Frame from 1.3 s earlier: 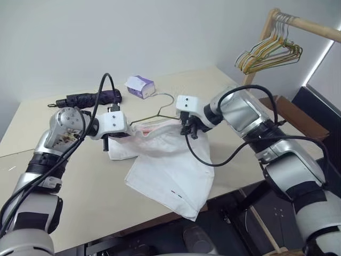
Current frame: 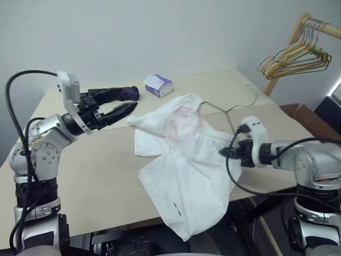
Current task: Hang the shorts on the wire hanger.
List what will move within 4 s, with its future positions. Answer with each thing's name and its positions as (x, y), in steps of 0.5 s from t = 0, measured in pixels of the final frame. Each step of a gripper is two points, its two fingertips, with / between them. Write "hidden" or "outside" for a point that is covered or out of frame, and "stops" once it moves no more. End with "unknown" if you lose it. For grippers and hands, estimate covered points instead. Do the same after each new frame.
white shorts: (186, 163) (244, 147) (297, 137) (301, 147) (303, 154) (307, 161) (311, 163) (308, 167) hidden
left gripper: (123, 89)/(137, 103) (143, 92)/(155, 109) (156, 91)/(166, 110) (157, 92)/(168, 112) (158, 94)/(169, 114) (160, 95)/(170, 115) (162, 95)/(171, 116) (154, 109)/(167, 130) (138, 128)/(153, 148)
right gripper: (220, 150)/(219, 153) (281, 130)/(281, 132) (337, 117)/(337, 119) outside outside outside outside (311, 66)/(276, 76) (234, 95)/(218, 113)

